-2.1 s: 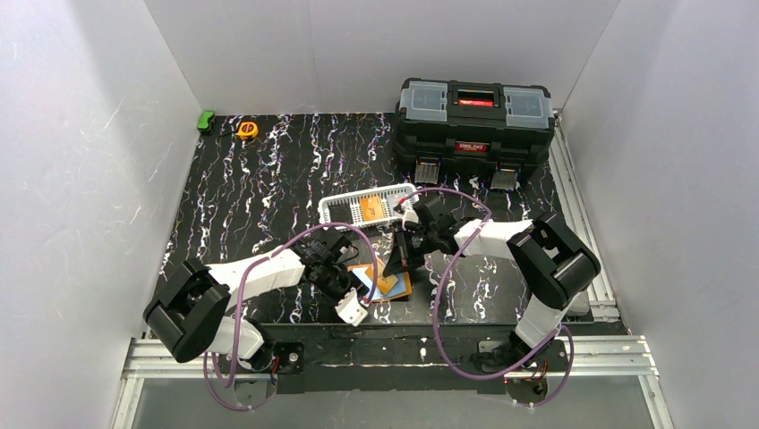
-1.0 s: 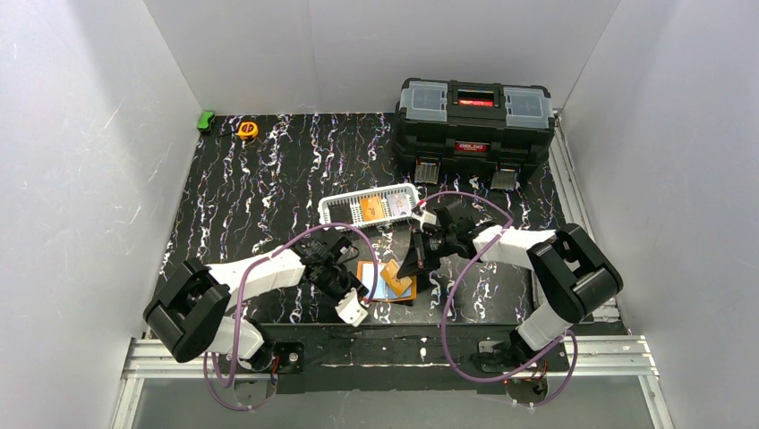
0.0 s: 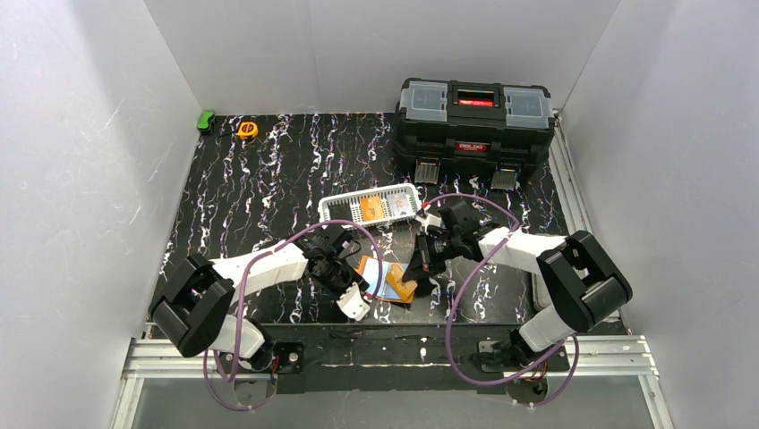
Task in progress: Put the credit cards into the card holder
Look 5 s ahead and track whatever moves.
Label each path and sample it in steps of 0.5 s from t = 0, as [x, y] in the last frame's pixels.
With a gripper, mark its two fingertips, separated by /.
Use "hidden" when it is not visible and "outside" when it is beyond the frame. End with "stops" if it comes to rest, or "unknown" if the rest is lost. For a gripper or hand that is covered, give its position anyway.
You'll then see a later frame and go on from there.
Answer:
orange credit card: [401, 282] [398, 279] [395, 276] [394, 275] [393, 276] [392, 277] [390, 280] stops
right gripper: [402, 279]/[407, 281] [399, 276]/[404, 278] [396, 274]/[401, 276] [394, 273]/[399, 275] [393, 273]/[398, 276] [392, 274]/[397, 277] [390, 278]/[395, 280] stops

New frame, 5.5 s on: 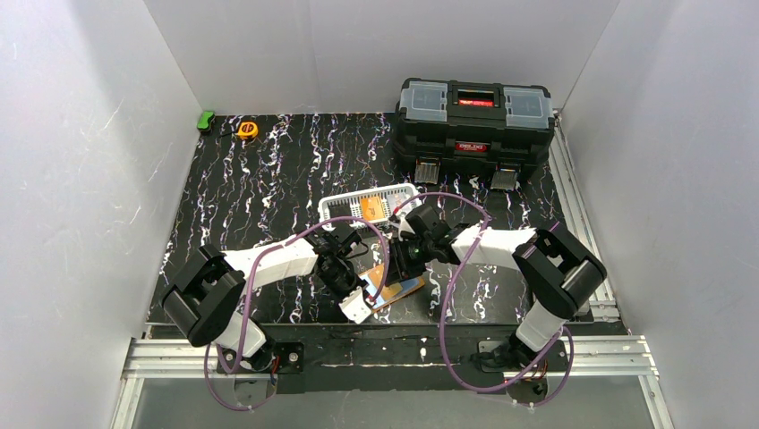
left gripper: [361, 293]/[366, 286] [361, 293]/[366, 286] [360, 294]/[365, 287] [358, 296]/[363, 289] [358, 296]/[363, 289] [358, 296]/[363, 289] [358, 296]/[363, 289] [358, 296]/[363, 289] [349, 280]/[354, 272] [336, 259]/[343, 250] [321, 228]/[334, 220]
right gripper: [385, 282]/[391, 283] [384, 281]/[393, 282] [383, 287]/[394, 286] [382, 292]/[395, 290] [386, 289]/[397, 288] [390, 286]/[400, 285] [395, 282]/[403, 283] [391, 283]/[398, 283] [392, 246]/[403, 248] [395, 199]/[411, 203] [384, 184]/[399, 188]

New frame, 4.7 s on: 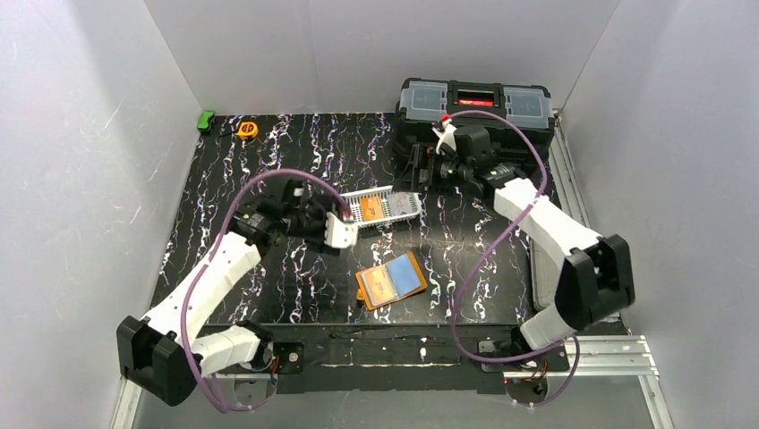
white plastic basket: [370, 207] [370, 208] [370, 209] [370, 209] [371, 209] [369, 213] [370, 223] [369, 228] stops
orange credit card: [371, 209] [371, 209] [372, 209] [374, 211] [373, 213] [370, 216] [370, 225] stops
left gripper: [332, 252]/[339, 243] [316, 217]/[332, 210] [318, 209]/[332, 203] [331, 220]/[337, 213] [335, 222]/[341, 215] [332, 227]/[337, 220] [332, 238]/[336, 230] stops
right gripper: [396, 184]/[414, 188] [378, 185]/[392, 188] [365, 189]/[378, 194] [355, 197]/[369, 203] [354, 205]/[366, 209] [354, 217]/[369, 219] [358, 230]/[374, 231] [357, 234]/[374, 235] [353, 233]/[370, 235] [350, 232]/[366, 234] [346, 232]/[363, 233]

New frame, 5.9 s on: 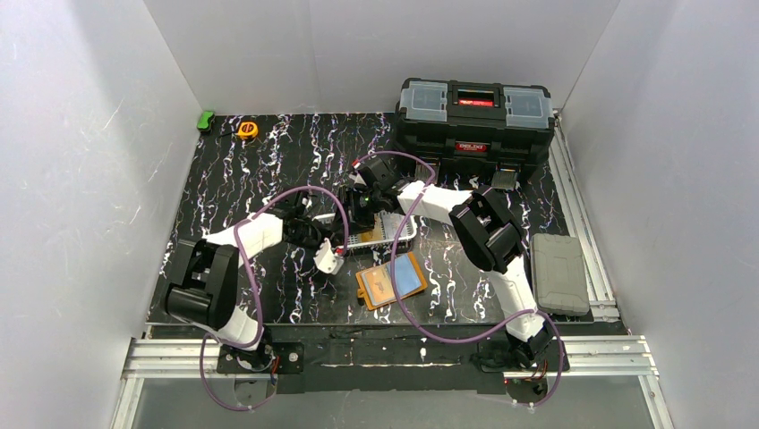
left gripper: [330, 243]/[334, 236] [327, 240]/[332, 234] [325, 238]/[330, 231] [323, 236]/[328, 229] [320, 233]/[325, 227] [318, 231]/[323, 225] [316, 228]/[321, 222] [313, 226]/[319, 220] [311, 223]/[317, 218] [309, 221]/[314, 216] [306, 218]/[312, 213]
right gripper: [339, 230]/[356, 232] [338, 231]/[355, 233] [337, 232]/[353, 234] [336, 233]/[352, 235] [335, 234]/[351, 236] [334, 235]/[349, 237] [333, 236]/[348, 238] [332, 237]/[347, 239] stops

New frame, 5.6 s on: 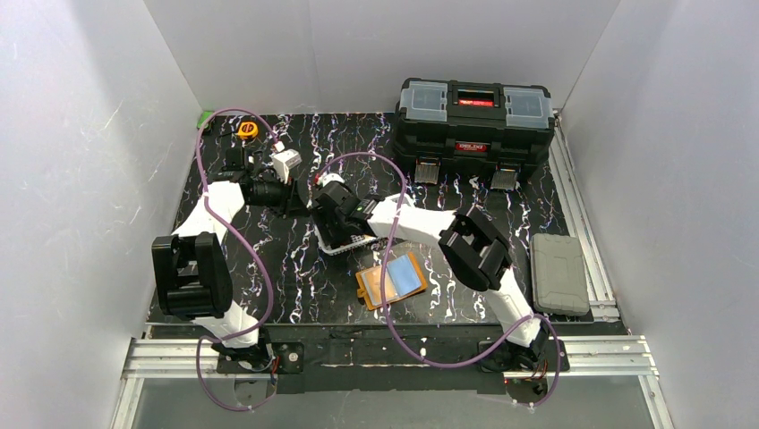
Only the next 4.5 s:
right gripper: [328, 241]/[342, 243] [331, 239]/[344, 242] [333, 238]/[346, 240] [335, 237]/[348, 239] [337, 236]/[350, 237] [340, 235]/[352, 236] [342, 234]/[354, 235] [344, 233]/[356, 233] stops

